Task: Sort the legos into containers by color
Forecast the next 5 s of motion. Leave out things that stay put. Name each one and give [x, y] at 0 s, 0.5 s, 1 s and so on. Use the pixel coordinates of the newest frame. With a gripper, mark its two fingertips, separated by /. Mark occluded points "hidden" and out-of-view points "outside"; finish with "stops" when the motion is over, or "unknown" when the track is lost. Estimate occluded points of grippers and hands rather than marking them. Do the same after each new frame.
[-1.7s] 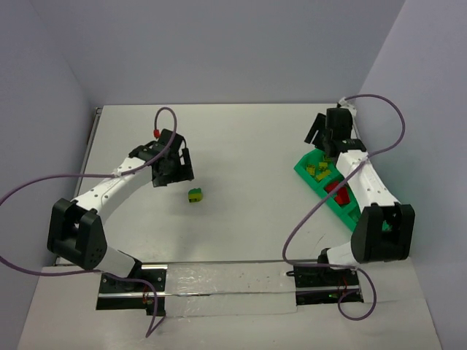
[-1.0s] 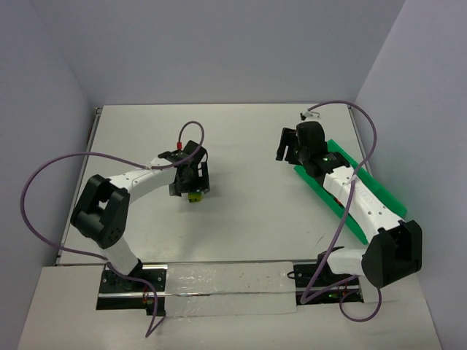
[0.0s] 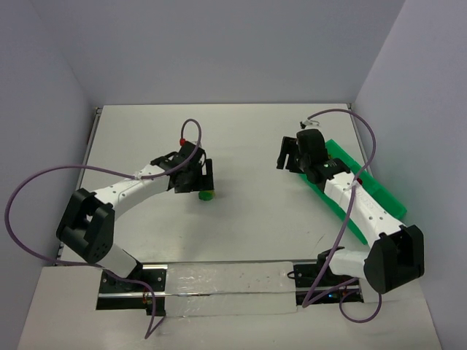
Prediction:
green lego brick: [205, 195] [205, 195] [205, 195] [205, 195] [205, 195] [204, 195] [212, 182] [215, 174] stops
yellow-green lego brick: [209, 192] [209, 192] [209, 192] [209, 192] [209, 192] hidden hidden hidden [219, 171] [219, 171] hidden
robot's left gripper: [190, 190]/[212, 188] [190, 192]/[212, 191] [186, 192]/[205, 183] [165, 186]/[181, 171] [152, 184]/[167, 167] [152, 184]/[167, 167] [178, 189]/[191, 176] [199, 180]/[208, 170] [206, 180]/[214, 172] [211, 177]/[216, 171] [213, 175]/[216, 171]
robot's right gripper: [279, 161]/[297, 163] [277, 162]/[296, 165] [251, 173]/[268, 168] [210, 198]/[220, 183] [201, 202]/[210, 188] [205, 199]/[210, 192] [217, 179]/[223, 172] stops

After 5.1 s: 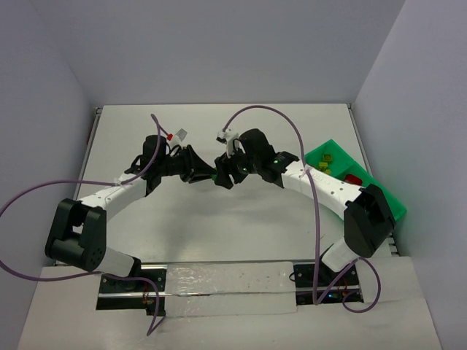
green lego brick: [215, 174] [219, 177] [223, 171] [225, 173] [224, 173] [217, 174] [217, 172] [218, 170] [221, 167] [222, 166] [222, 164]
yellow-green lego brick: hidden [225, 175] [229, 171] [230, 172] [232, 172] [242, 171] [300, 157] hidden [330, 166] hidden [330, 166]
robot's left gripper: [213, 175]/[216, 171] [215, 177]/[218, 175] [219, 166]/[221, 166] [221, 169]/[222, 170] [220, 169]/[222, 170] [215, 169]/[217, 170] [213, 168]/[216, 168] [214, 165]/[218, 166] [218, 165]/[222, 166] [219, 163]/[223, 163] [217, 161]/[222, 160]
robot's right gripper: [215, 183]/[225, 173] [238, 165]/[247, 156] [235, 175]/[239, 171] [229, 169]/[230, 167] [226, 174]/[226, 173] [239, 173]/[241, 172] [293, 156]/[300, 159] [328, 162]/[335, 168] [324, 148]/[339, 158] [256, 157]/[270, 149] [224, 177]/[237, 166]

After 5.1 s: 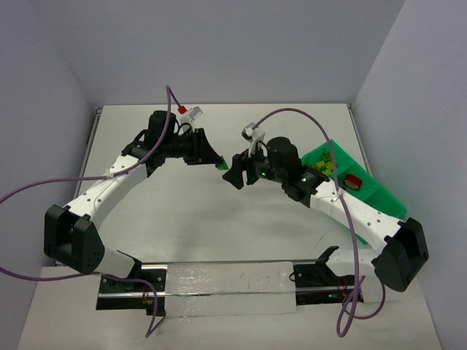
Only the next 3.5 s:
green lego brick: [222, 163] [221, 163] [221, 163] [275, 160] hidden hidden hidden hidden
robot's left gripper: [217, 161]/[222, 160] [217, 161]/[222, 160] [213, 161]/[225, 159] [203, 149]/[220, 146] [199, 149]/[217, 147] [196, 149]/[215, 148] [197, 148]/[217, 147] [196, 142]/[216, 138]
robot's right gripper: [223, 176]/[235, 166] [214, 170]/[224, 163] [218, 167]/[222, 164] [271, 166]/[277, 166] [354, 186]/[359, 191] [373, 204]/[376, 210] [373, 197]/[382, 221] [321, 165]/[342, 180]

